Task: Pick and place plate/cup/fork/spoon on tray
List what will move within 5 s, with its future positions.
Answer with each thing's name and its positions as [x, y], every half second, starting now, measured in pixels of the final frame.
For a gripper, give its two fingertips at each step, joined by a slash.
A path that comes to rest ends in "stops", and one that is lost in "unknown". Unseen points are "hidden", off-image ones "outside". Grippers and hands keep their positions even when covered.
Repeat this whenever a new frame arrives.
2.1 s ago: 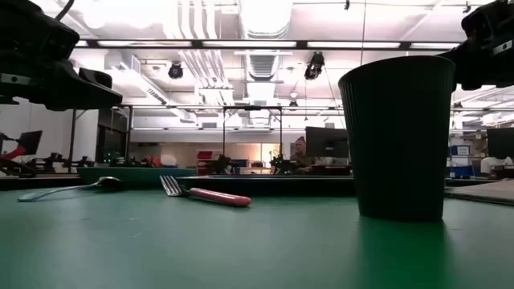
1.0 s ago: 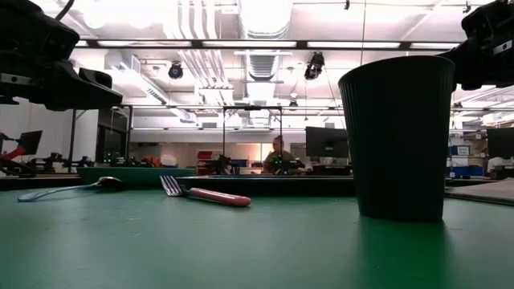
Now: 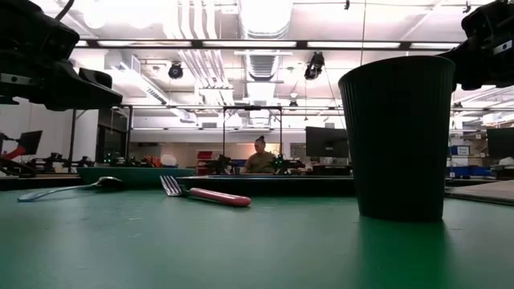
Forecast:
robot's left gripper: [116, 109]/[116, 109] [124, 111]/[124, 111] [134, 76]/[134, 76] outside outside [181, 0]/[181, 0] [207, 13]/[207, 13] [203, 107]/[203, 107] [171, 146]/[171, 146] [156, 146]/[156, 146] [151, 145]/[156, 148]
robot's right gripper: [412, 76]/[412, 76] [412, 76]/[412, 76] [402, 81]/[402, 81] [403, 82]/[403, 82] [406, 45]/[406, 45] [413, 27]/[413, 27] [417, 16]/[418, 16] [416, 18]/[416, 18] [415, 23]/[415, 23] [412, 27]/[412, 27] [411, 28]/[411, 28]

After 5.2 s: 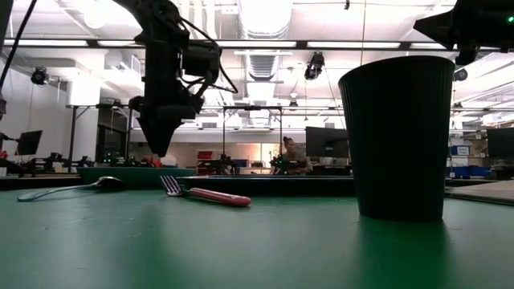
teal plate: [137, 177] [137, 177] [131, 175] [163, 148] [203, 133] [238, 145] [259, 153] [258, 157] [260, 170] [257, 173] [254, 175]
robot's left gripper: [152, 148]/[157, 151] [146, 169]/[151, 172] [145, 169]/[145, 169] [171, 133]/[171, 133] [239, 101]/[239, 101] [266, 122]/[266, 122] [273, 138]/[273, 138] [273, 141]/[273, 141] [270, 141]/[275, 141] [247, 164]/[253, 165] [253, 143]/[258, 144]

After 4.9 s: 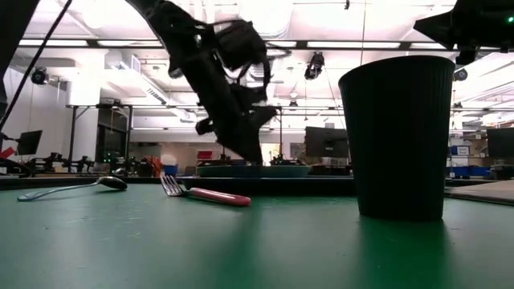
black ribbed cup: [398, 137] [398, 137] [398, 137] [398, 137] [398, 137] [398, 137] [399, 137] [401, 136] [381, 127] [332, 107] [316, 116]
robot's left gripper: [249, 156]/[255, 157] [256, 41]/[258, 39] outside outside outside stops
robot's right gripper: [412, 28]/[412, 28] [409, 15]/[409, 15] [391, 30]/[391, 30] [349, 8]/[349, 8] [336, 11]/[336, 11] [351, 65]/[351, 65] [350, 59]/[347, 69] [362, 84]/[356, 98] [357, 92]/[357, 92] [316, 80]/[316, 80] [316, 98]/[316, 98]

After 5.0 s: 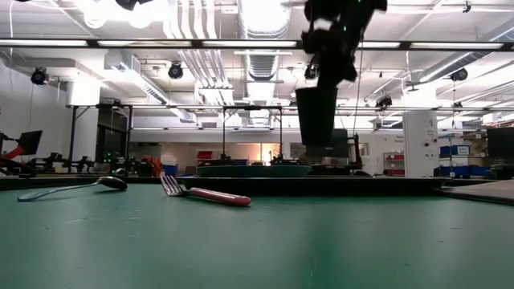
black ribbed cup: [316, 116] [325, 137] [330, 152] [329, 158] [332, 160] stops
robot's right gripper: [316, 98]/[316, 98] [345, 128]/[345, 128] [340, 139]/[340, 139] [342, 143]/[342, 143] [342, 143]/[344, 144] [340, 126]/[347, 129] [328, 78]/[334, 83] [311, 51]/[315, 56] [268, 47]/[273, 53] [225, 71]/[230, 78] [208, 126]/[215, 130]

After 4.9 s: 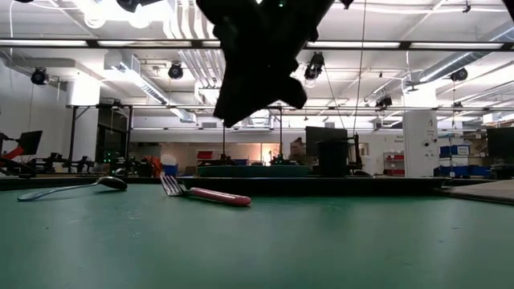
fork with pink handle: [206, 193] [206, 193] [206, 193] [200, 193] [187, 193] [213, 145] [299, 95] [329, 130] [347, 165] [352, 174] [366, 177]
robot's right gripper: [215, 117]/[221, 122] [183, 164]/[193, 167] [187, 178]/[202, 178] [193, 199]/[205, 197] [197, 202]/[201, 201] [212, 136]/[217, 139] [297, 98]/[301, 100] [344, 135]/[349, 136] [344, 165]/[348, 165] [348, 175]/[352, 176] [363, 180]/[367, 180]

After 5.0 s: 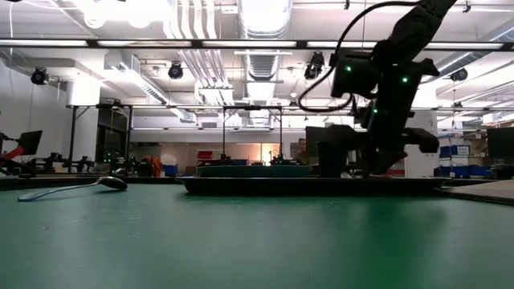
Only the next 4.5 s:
fork with pink handle: [366, 177] [376, 181] [381, 181] stops
robot's left gripper: outside outside outside outside [186, 21]/[187, 17] [187, 80]/[192, 77] [112, 141]/[118, 142] [86, 165]/[90, 166] [84, 170]/[95, 174] [90, 183]/[100, 186]
robot's right gripper: [363, 180]/[367, 180] [374, 182]/[378, 182] [377, 184]/[389, 183] [362, 145]/[370, 146] [339, 92]/[342, 93] [337, 57]/[337, 59] [356, 17]/[356, 20] [361, 18]/[360, 19] stops

